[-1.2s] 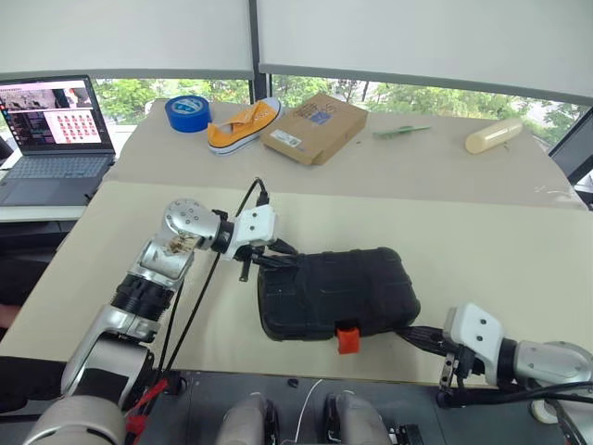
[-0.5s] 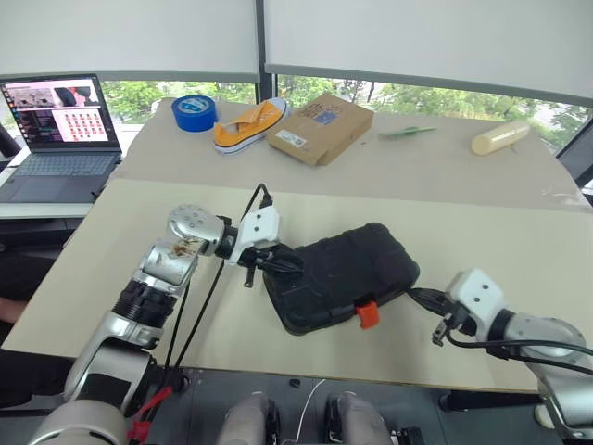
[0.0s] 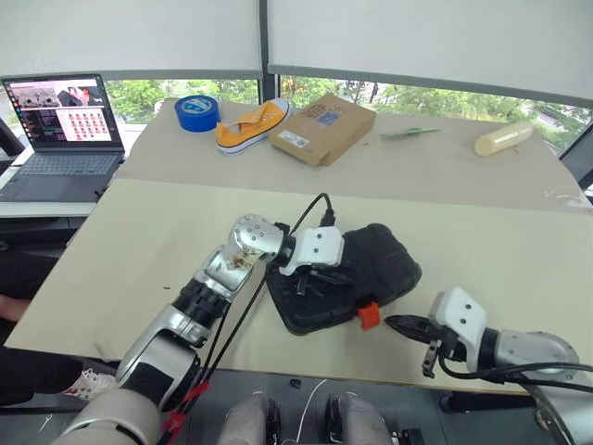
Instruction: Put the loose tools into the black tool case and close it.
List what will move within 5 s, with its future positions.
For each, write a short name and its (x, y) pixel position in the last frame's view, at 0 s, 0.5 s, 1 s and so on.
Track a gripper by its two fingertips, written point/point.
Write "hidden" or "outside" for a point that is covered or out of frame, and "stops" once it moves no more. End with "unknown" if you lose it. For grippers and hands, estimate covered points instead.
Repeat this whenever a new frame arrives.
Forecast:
left gripper: (354, 284)/(355, 280) (355, 278)/(356, 274) (356, 275)/(357, 273) (359, 273)/(359, 271) (360, 274)/(361, 272) (360, 274)/(361, 272) (361, 274)/(362, 272) (361, 273)/(362, 270) (361, 272)/(362, 269) (359, 270)/(359, 267) (353, 268)/(354, 264)
right gripper: (385, 322)/(385, 319) (371, 322)/(372, 318) (365, 319)/(367, 315) (369, 317)/(371, 314) (364, 311)/(366, 307) (370, 319)/(371, 316) (370, 336)/(371, 333) (367, 317)/(369, 313) (367, 313)/(369, 310) (363, 302)/(365, 299) (372, 299)/(380, 290)

